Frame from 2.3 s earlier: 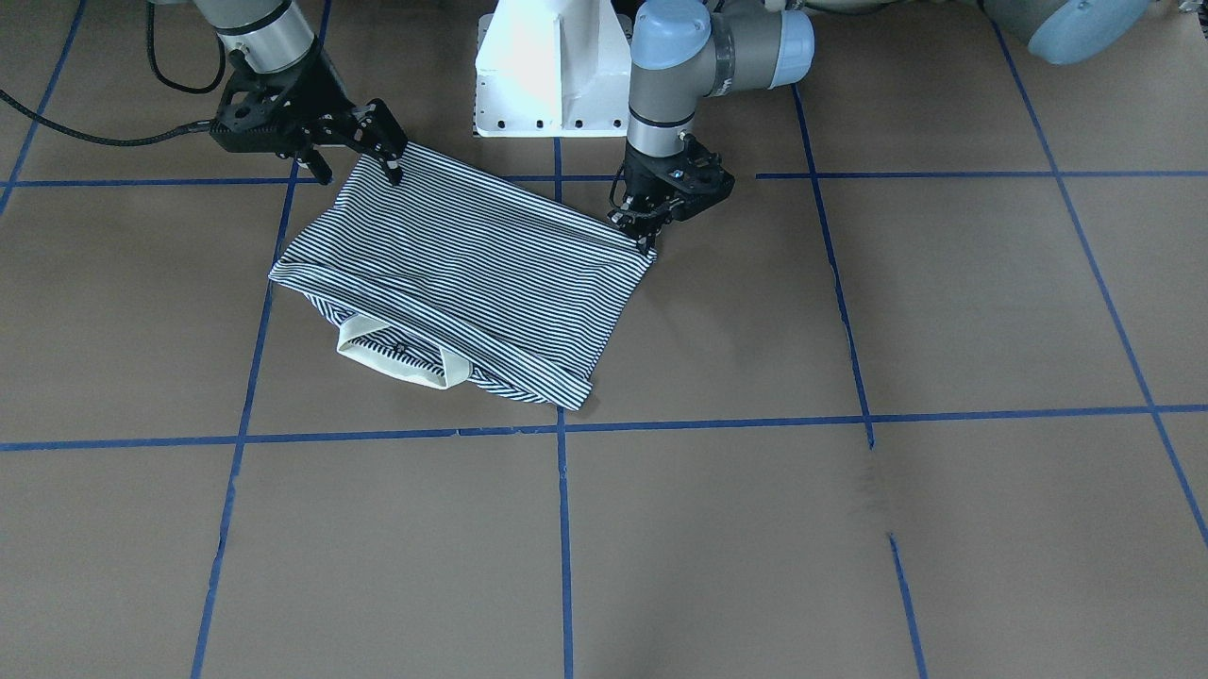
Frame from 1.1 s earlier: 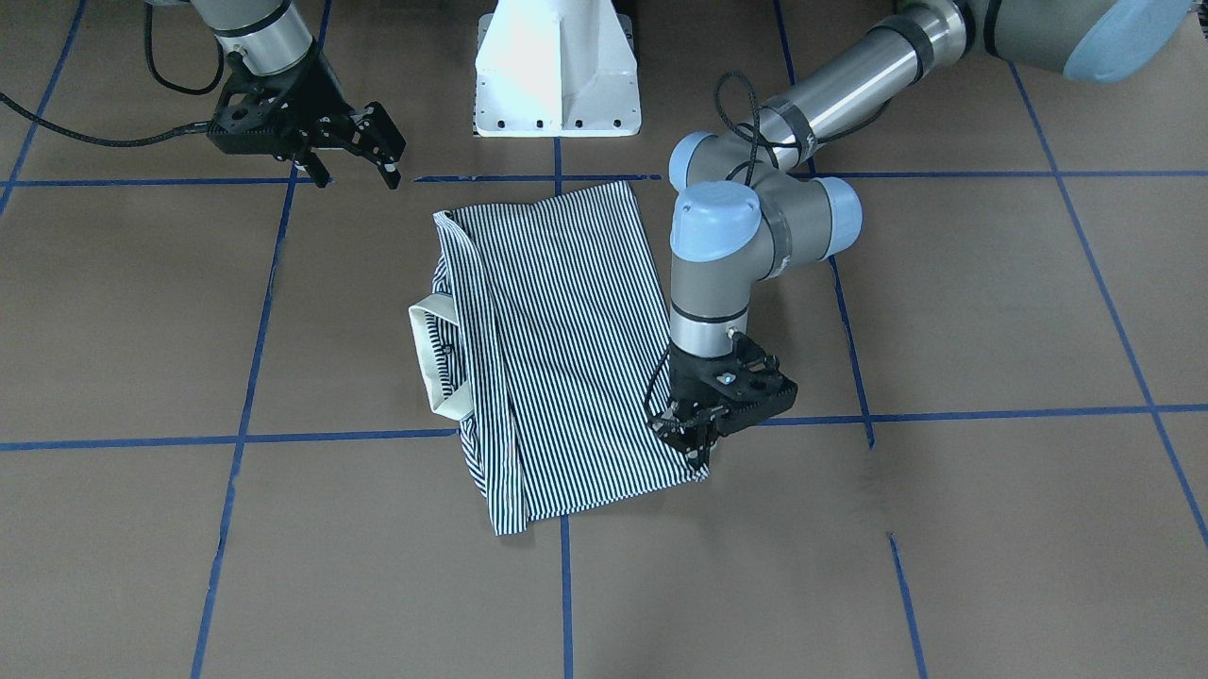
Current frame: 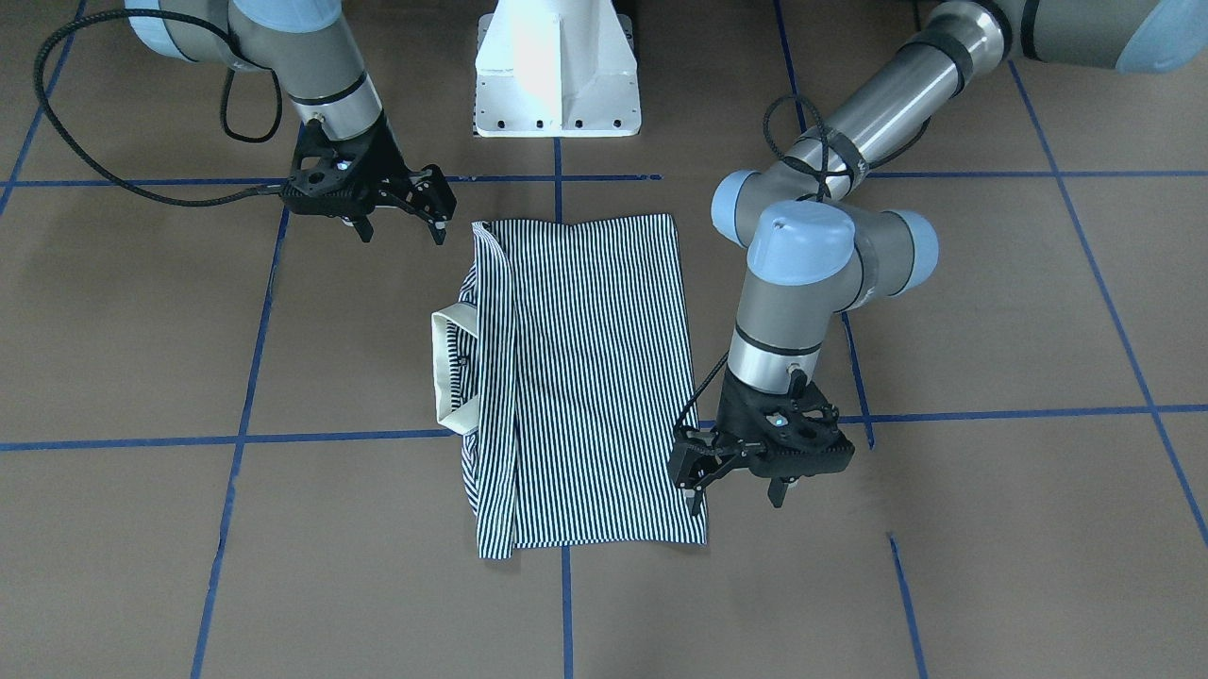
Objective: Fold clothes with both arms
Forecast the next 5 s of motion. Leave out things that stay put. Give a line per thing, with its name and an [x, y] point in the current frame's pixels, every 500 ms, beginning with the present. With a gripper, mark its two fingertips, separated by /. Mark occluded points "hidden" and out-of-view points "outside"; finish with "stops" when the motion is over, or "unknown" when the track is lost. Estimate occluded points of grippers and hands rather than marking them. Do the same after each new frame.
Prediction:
robot's left gripper: [769, 505]/[692, 511] [780, 424]/[702, 428] [781, 405]/[703, 408] [782, 404]/[705, 408] [782, 405]/[704, 408] [779, 404]/[702, 407] [786, 405]/[709, 409] [791, 408]/[715, 410] [794, 414]/[720, 416] stops
robot's right gripper: [442, 241]/[375, 240] [497, 254]/[430, 260] [518, 248]/[457, 256] [508, 249]/[449, 257] [483, 254]/[423, 262] [420, 232]/[356, 239] [494, 246]/[433, 260] [517, 280]/[461, 294] [512, 293]/[454, 306] [517, 303]/[458, 316] [507, 311]/[447, 322]

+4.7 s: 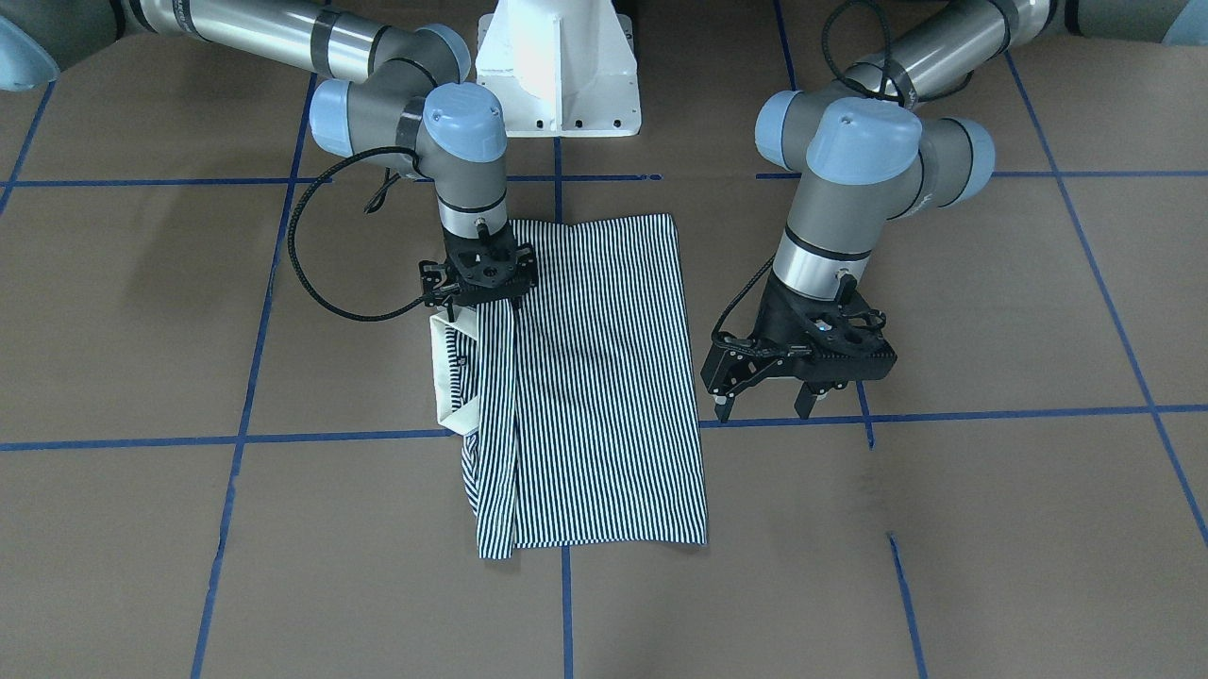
robot's right gripper: [514, 307]/[455, 319] [497, 313]/[437, 323] [440, 307]/[376, 314] [414, 311]/[344, 321] [481, 293]/[416, 306] [499, 276]/[438, 290] stops

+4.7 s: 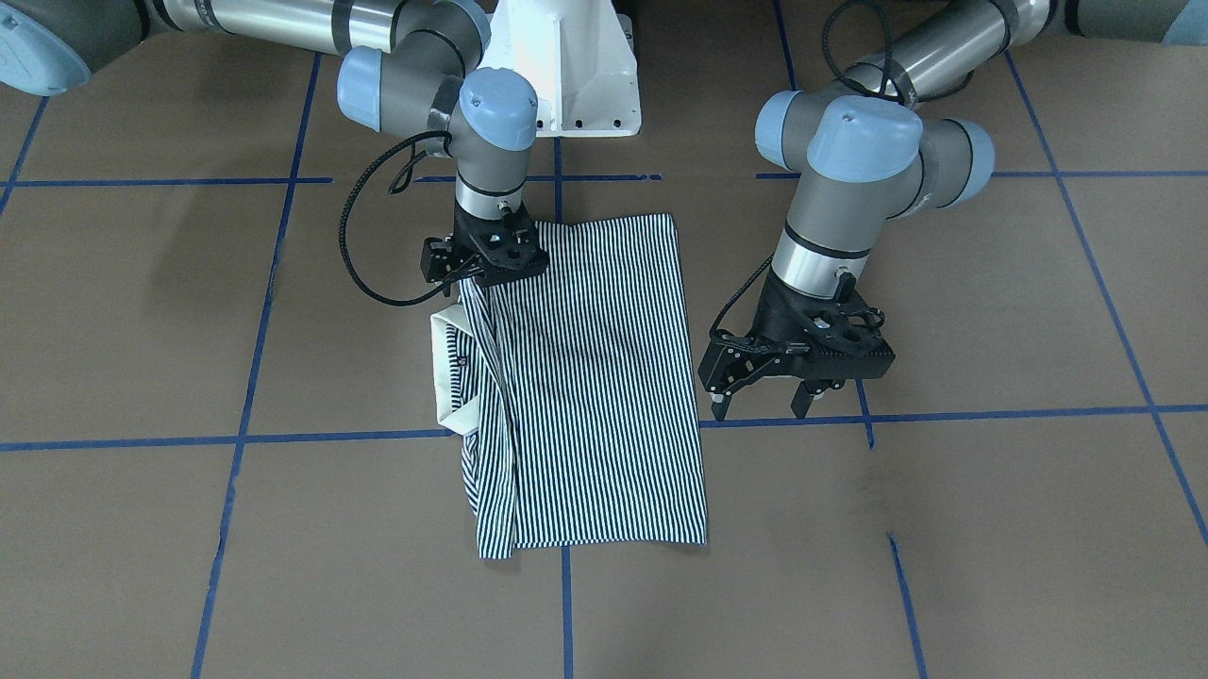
striped shirt with white collar: [576, 385] [574, 385] [572, 385] [560, 386] [549, 388] stops
robot's left gripper: [792, 416]/[718, 417] [791, 416]/[717, 417] [791, 416]/[717, 417] [790, 416]/[716, 418] [789, 418]/[715, 420] [792, 420]/[719, 422] [788, 420]/[715, 420] [786, 416]/[713, 415] [779, 405]/[704, 402] [772, 392]/[696, 384] [770, 385]/[693, 375]
robot's right gripper: [508, 279]/[449, 293] [499, 281]/[440, 294] [483, 292]/[422, 304] [473, 298]/[411, 309] [422, 323]/[357, 335] [298, 361]/[222, 378] [369, 398]/[288, 422] [480, 442]/[403, 468] [515, 430]/[445, 457] [510, 421]/[445, 447] [486, 434]/[420, 461]

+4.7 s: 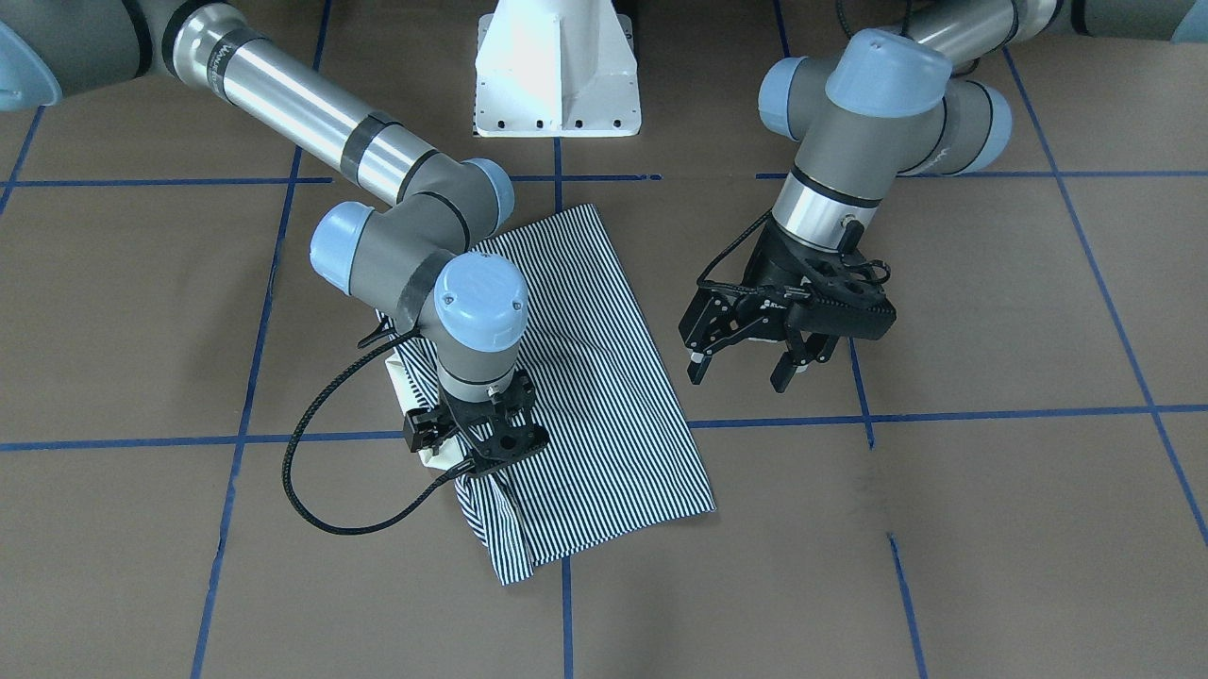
robot's left gripper: [771, 389]/[694, 380] [770, 384]/[693, 373] [769, 383]/[691, 372] [770, 379]/[693, 368] [707, 333]/[641, 332] [648, 266]/[592, 280] [625, 230]/[575, 252] [609, 209]/[563, 231] [601, 210]/[561, 230] stops
robot's right gripper: [501, 424]/[436, 450] [473, 442]/[406, 469] [398, 485]/[323, 513] [344, 521]/[258, 555] [353, 477]/[266, 512] [320, 400]/[233, 426] [326, 387]/[238, 409] stops

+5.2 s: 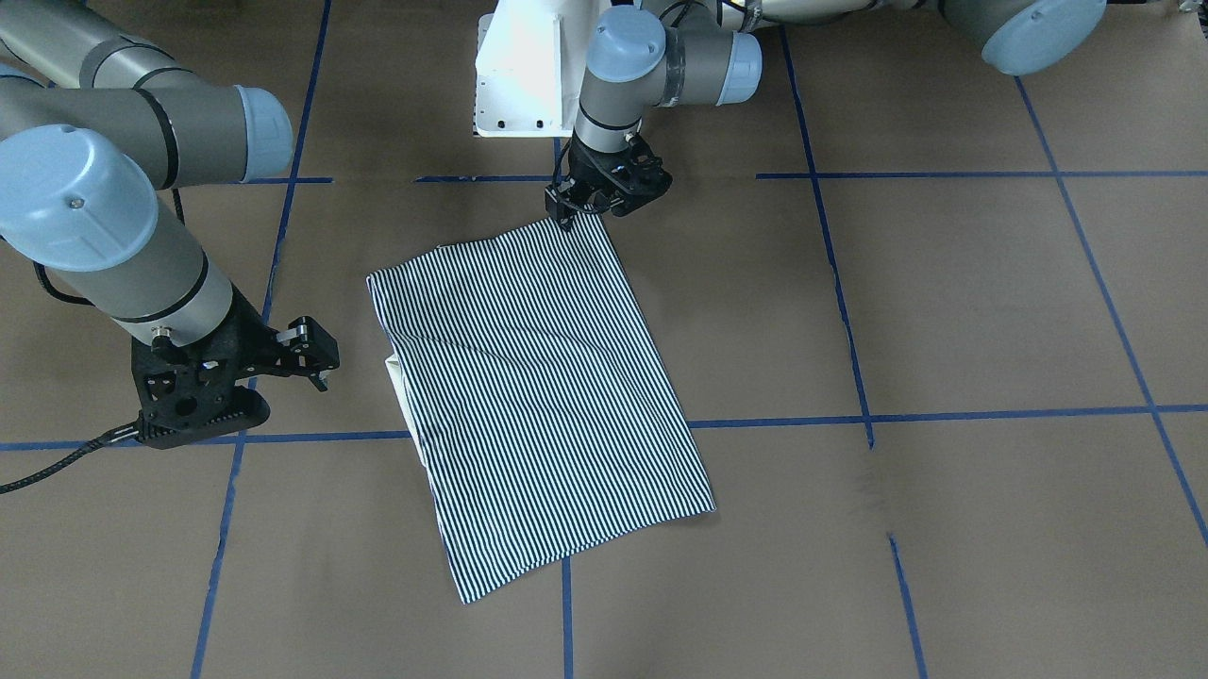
striped shirt with white collar: [536, 398] [536, 398] [538, 394] [547, 381] [552, 375] stops
robot's left gripper: [594, 213]/[564, 228] [582, 219]/[577, 222] [588, 213]/[587, 214] [610, 196]/[608, 196] [614, 195]/[613, 196] [614, 194]/[612, 195] stops
robot's right gripper: [321, 385]/[232, 407] [319, 385]/[231, 407] [317, 381]/[229, 400] [386, 336]/[310, 331] [460, 283]/[401, 256] [485, 266]/[435, 234] [496, 260]/[448, 229] [491, 263]/[445, 231] [481, 262]/[449, 240] [470, 257]/[461, 251] [475, 252]/[473, 251]

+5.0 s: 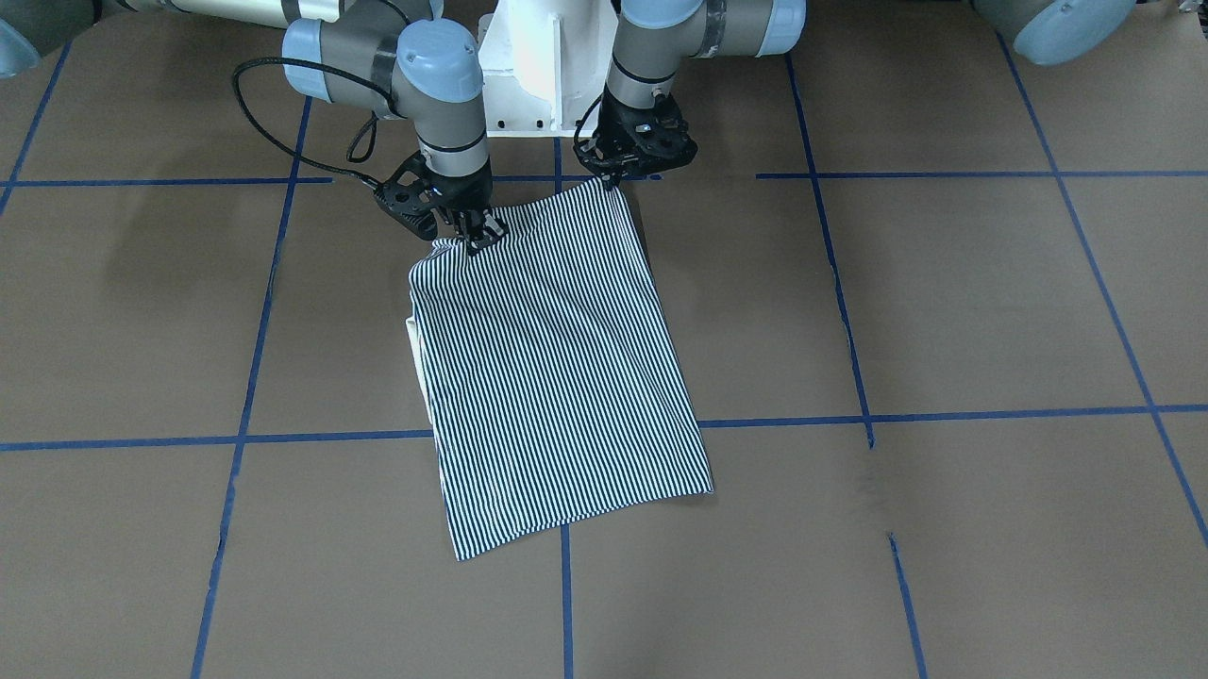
striped shirt with white collar: [553, 370] [556, 335] [560, 301] [562, 306] [563, 327] [564, 349] [559, 361] stops
robot's left gripper: [608, 187]/[606, 188] [609, 167]/[607, 167] [618, 124]/[616, 124] [621, 145]/[620, 145] [636, 210]/[634, 210] [652, 299]/[651, 299] [758, 450]/[730, 459] [806, 445]/[741, 458] [743, 409]/[683, 417] [687, 392]/[648, 397] [666, 393]/[658, 394]
robot's right gripper: [475, 252]/[473, 250] [491, 219]/[489, 218] [510, 159]/[507, 157] [504, 186]/[501, 185] [500, 242]/[497, 241] [513, 323]/[510, 322] [480, 457]/[458, 443] [462, 496]/[398, 466] [413, 483]/[333, 466] [379, 488]/[294, 474] [374, 487]/[290, 473]

